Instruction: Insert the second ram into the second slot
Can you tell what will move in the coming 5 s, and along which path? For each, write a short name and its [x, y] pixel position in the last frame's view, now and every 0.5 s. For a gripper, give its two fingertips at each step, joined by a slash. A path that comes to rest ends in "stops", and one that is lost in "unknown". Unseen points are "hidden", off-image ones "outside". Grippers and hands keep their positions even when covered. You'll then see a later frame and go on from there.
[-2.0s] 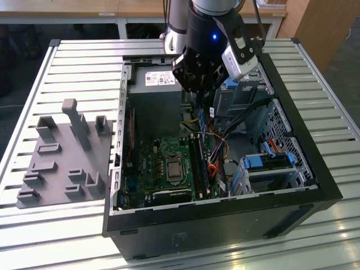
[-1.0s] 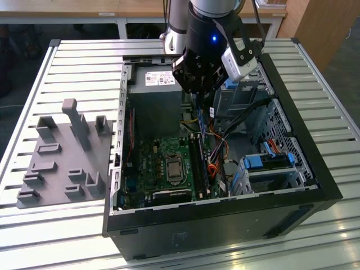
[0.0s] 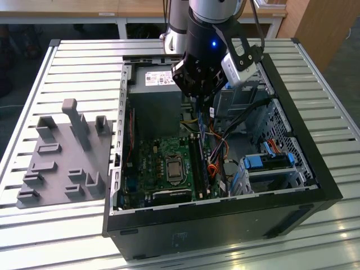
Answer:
blue RAM stick: [201, 124] [201, 126] [201, 127] [201, 128] [201, 129] [201, 130] [201, 131] stops
black robot gripper: [199, 115]/[202, 115] [198, 117]/[202, 117] [198, 118]/[202, 118] [198, 119]/[202, 119] [198, 120]/[202, 120] [198, 121]/[202, 121] [198, 122]/[202, 122] stops

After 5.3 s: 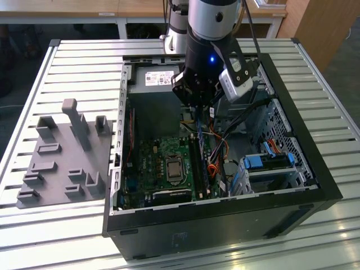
blue RAM stick: [200, 133] [200, 134] [200, 135] [200, 136] [200, 137] [199, 138] [199, 139] [199, 140] stops
black robot gripper: [197, 125]/[201, 125] [197, 125]/[201, 125] [197, 126]/[201, 126] [197, 127]/[201, 127] [197, 128]/[201, 128] [197, 129]/[201, 129] [196, 130]/[200, 130] [196, 131]/[200, 131] stops

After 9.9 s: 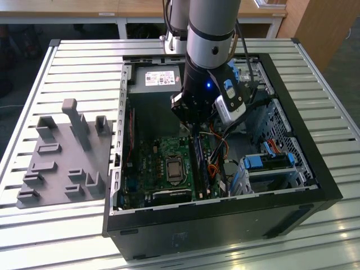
blue RAM stick: [198, 148] [197, 150] [197, 151] [198, 153] [198, 154] [198, 154] [198, 155] [198, 155] [198, 157] [198, 159] [198, 161]
black robot gripper: [195, 140]/[199, 140] [195, 142]/[199, 142] [195, 143]/[199, 143] [195, 145]/[199, 145] [195, 146]/[199, 146] [195, 147]/[199, 147] [195, 147]/[199, 147] [196, 148]/[199, 148] [196, 149]/[200, 149] [196, 151]/[199, 151] [196, 153]/[199, 153]

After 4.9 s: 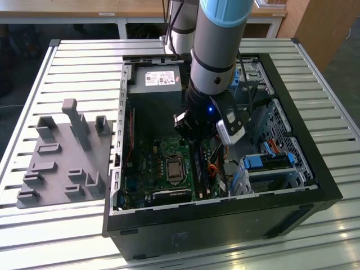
black robot gripper: [196, 153]/[199, 153] [195, 155]/[199, 155] [195, 156]/[199, 156] [195, 157]/[199, 157] [196, 158]/[199, 158] stops

